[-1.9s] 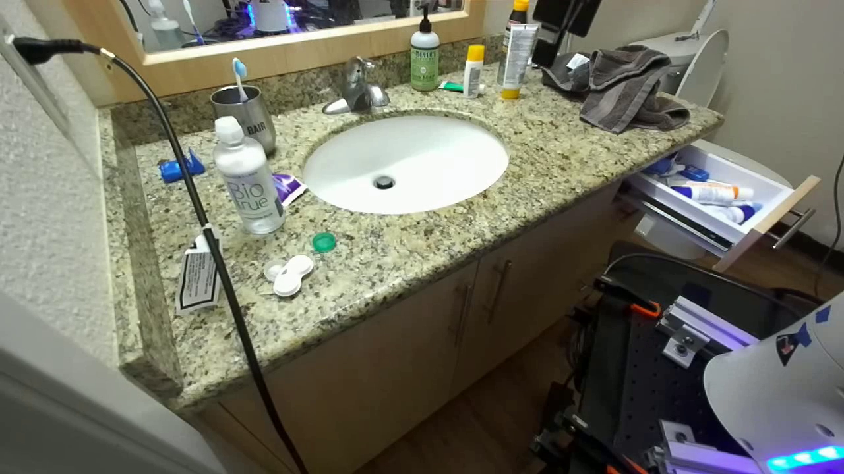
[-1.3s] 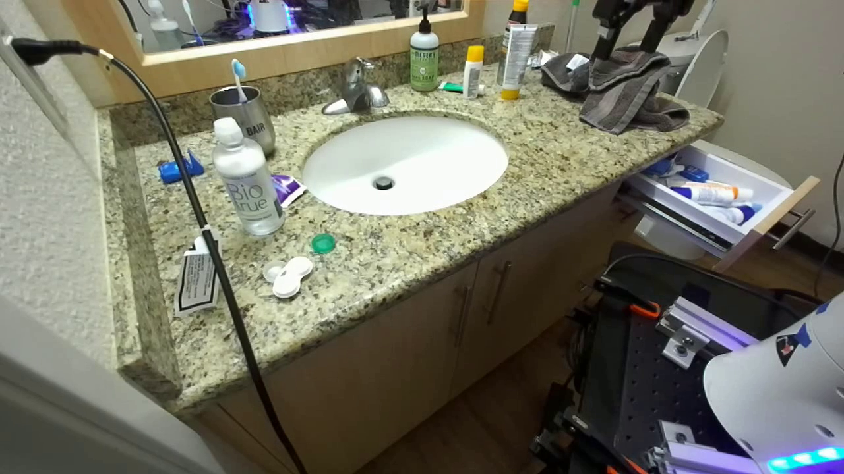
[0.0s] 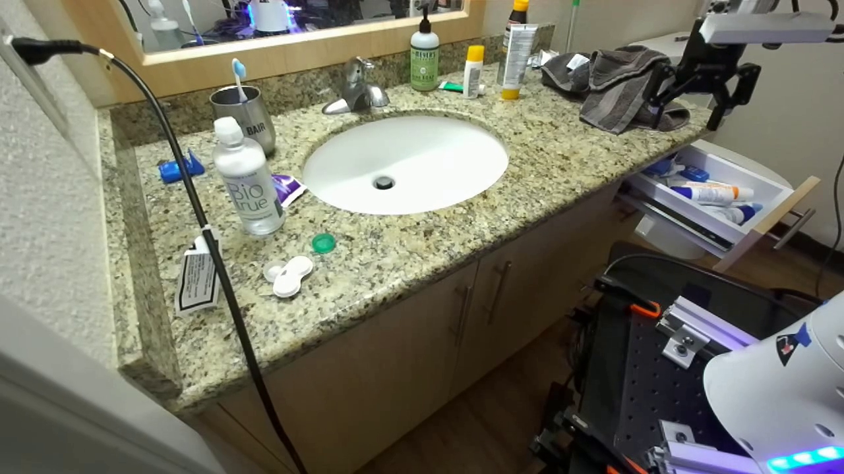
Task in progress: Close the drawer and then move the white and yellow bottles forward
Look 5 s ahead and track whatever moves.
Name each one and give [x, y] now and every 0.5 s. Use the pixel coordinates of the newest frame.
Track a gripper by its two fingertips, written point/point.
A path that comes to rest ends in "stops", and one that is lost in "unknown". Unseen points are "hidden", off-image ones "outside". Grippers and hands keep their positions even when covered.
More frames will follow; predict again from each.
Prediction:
white drawer with wooden front: [717, 199] [717, 199] [717, 199] [717, 199] [717, 199] [716, 199] [714, 198] [711, 197] [689, 190] [668, 182] [653, 171]
gripper: [707, 129]/[655, 128] [709, 129]/[656, 127] [777, 153]/[722, 139] [797, 170]/[738, 157] [798, 187]/[739, 175] [818, 205]/[755, 196] outside/[797, 202] outside/[788, 222] [826, 217]/[759, 215] [758, 210]/[708, 192] [706, 209]/[670, 187]

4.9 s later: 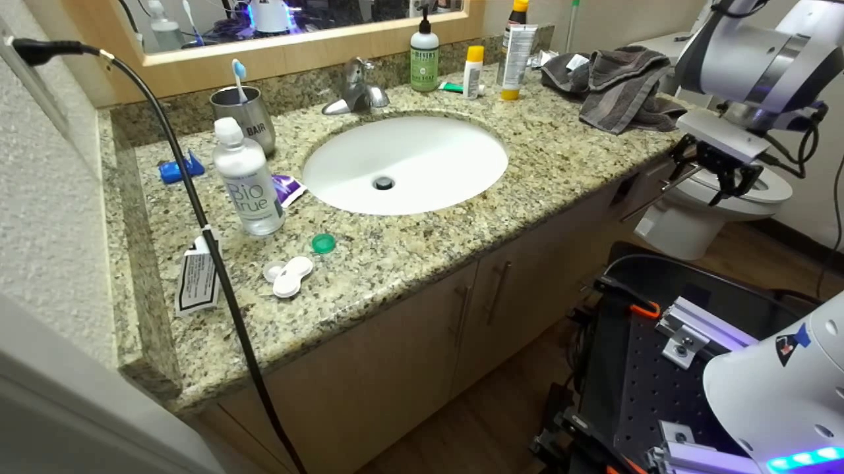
gripper: [712, 203]/[674, 181] [706, 212]/[667, 190] [772, 167]/[727, 142] [785, 147]/[740, 121] [774, 105]/[724, 90] [768, 79]/[718, 63] [718, 50]/[671, 42] [700, 18]/[653, 14] [667, 5]/[629, 6] outside outside

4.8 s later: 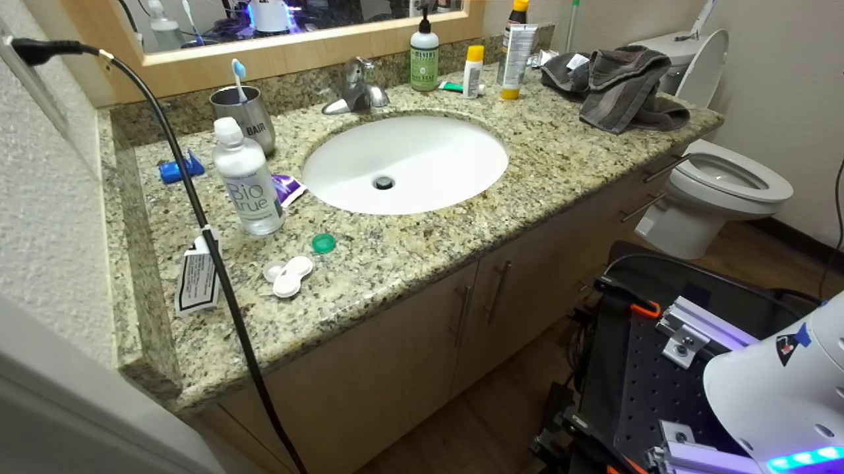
gripper: outside outside outside outside/[540, 7] outside/[535, 13] [537, 18]/[538, 30] [537, 27]/[541, 38] [521, 23]/[521, 37] [526, 35]/[526, 48] [529, 50]/[529, 56] [529, 50]/[529, 50]

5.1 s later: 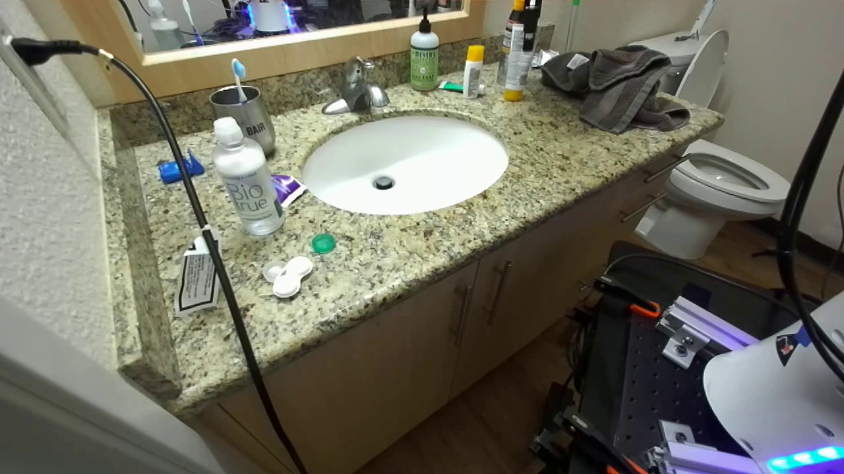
large white tube with yellow cap: [520, 62] [541, 47] [580, 32] [600, 32] [604, 70] [609, 78] [615, 86] [619, 98] stops
gripper: [529, 49]/[529, 50] [544, 21]/[544, 22] [595, 12]/[595, 12] [615, 5]/[616, 6] [614, 53]/[615, 53] [630, 73]/[631, 74] [631, 71]/[631, 72] [633, 84]/[633, 85] [633, 87]/[636, 91] [612, 57]/[621, 71] outside/[593, 7]

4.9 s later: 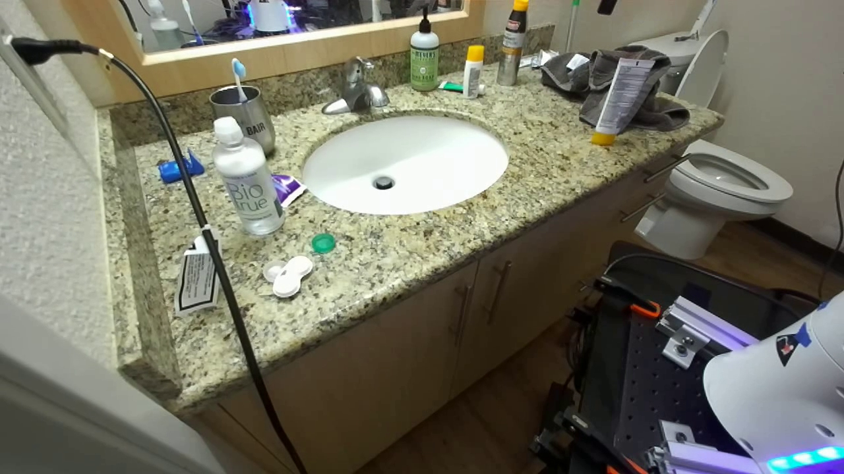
small white bottle with yellow cap: [472, 72] [472, 72] [472, 72] [472, 72] [472, 72] [472, 72] [472, 72] [473, 72] [475, 74] [480, 105] [477, 107]
gripper: outside/[604, 14] [566, 5]/[581, 17] [512, 46]/[518, 55] [490, 2]/[488, 22] [495, 16]/[492, 38] [483, 32]/[488, 51] [481, 33]/[486, 52] [485, 48]/[486, 67] [472, 60]/[472, 72] [468, 65]/[468, 68] [470, 60]/[470, 65]

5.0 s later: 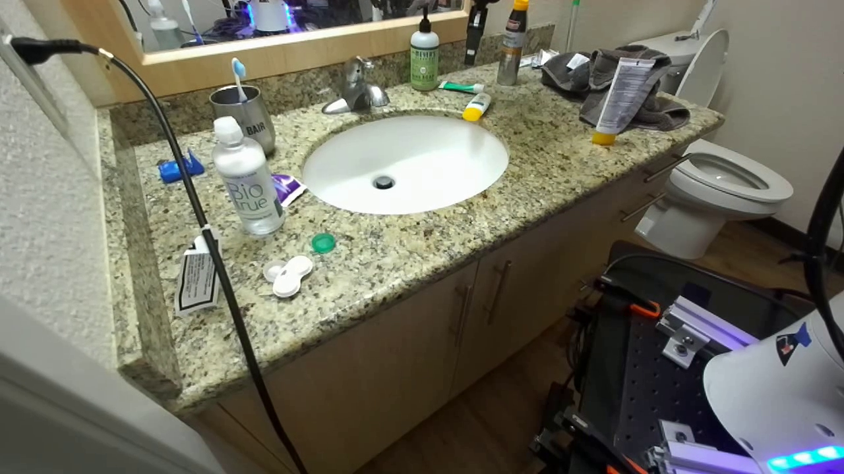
small white bottle with yellow cap: [477, 107] [476, 107] [476, 107] [476, 107] [476, 107] [476, 107] [476, 107] [477, 107] [477, 107] [479, 107] [494, 102]
gripper: [470, 60]/[470, 65] [479, 57]/[476, 69] [497, 58]/[488, 71] [503, 58]/[489, 69] [510, 84]/[488, 94] [509, 92]/[478, 99] [503, 98]/[468, 105] [503, 109]/[465, 110] [502, 111]/[467, 112] [488, 112]/[470, 112] [498, 115]/[479, 115]

